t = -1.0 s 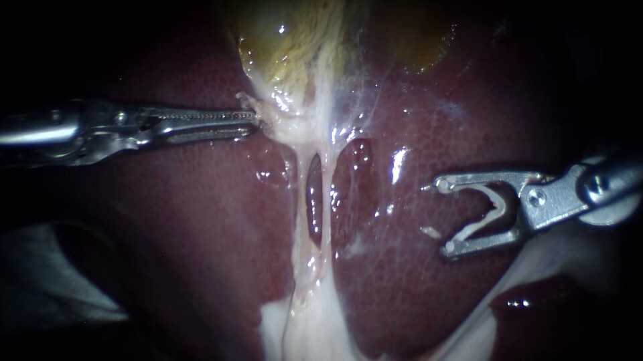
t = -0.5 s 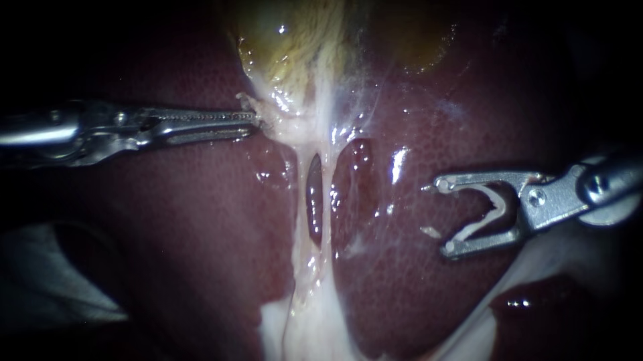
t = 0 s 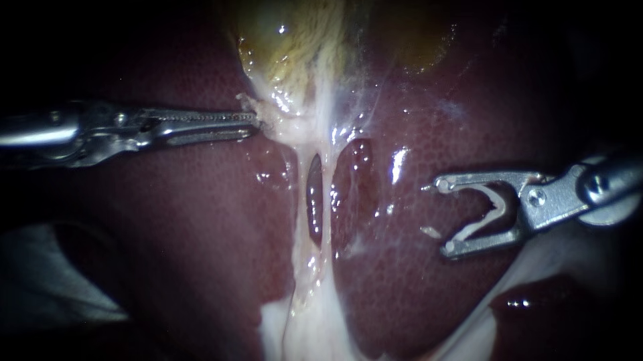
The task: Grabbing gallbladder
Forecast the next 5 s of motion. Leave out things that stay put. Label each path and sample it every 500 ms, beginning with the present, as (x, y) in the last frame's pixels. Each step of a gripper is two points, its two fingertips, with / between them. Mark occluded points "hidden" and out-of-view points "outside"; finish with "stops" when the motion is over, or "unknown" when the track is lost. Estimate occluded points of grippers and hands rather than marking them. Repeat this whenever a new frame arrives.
left gripper: (258, 118)/(258, 128) (243, 96)/(254, 178) (240, 94)/(254, 178) (243, 90)/(249, 188) (253, 81)/(247, 186) (262, 92)/(249, 196) (269, 103)/(256, 201) (275, 108)/(270, 193) (281, 115)/(281, 182) (288, 131)/(287, 156) (284, 135)/(283, 144)

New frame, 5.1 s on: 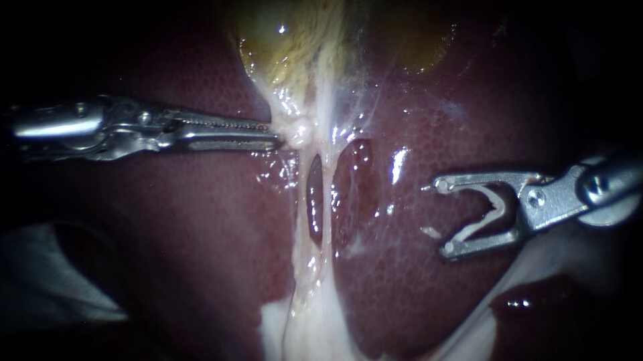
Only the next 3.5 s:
yellow-green gallbladder: (301, 61) (300, 61) (299, 61) (289, 55) (283, 51) stops
left gripper: (282, 134)/(281, 143) (279, 139)/(278, 148) (275, 135)/(274, 144) (237, 99)/(235, 109) (219, 83)/(217, 95) (211, 76)/(209, 89) stops

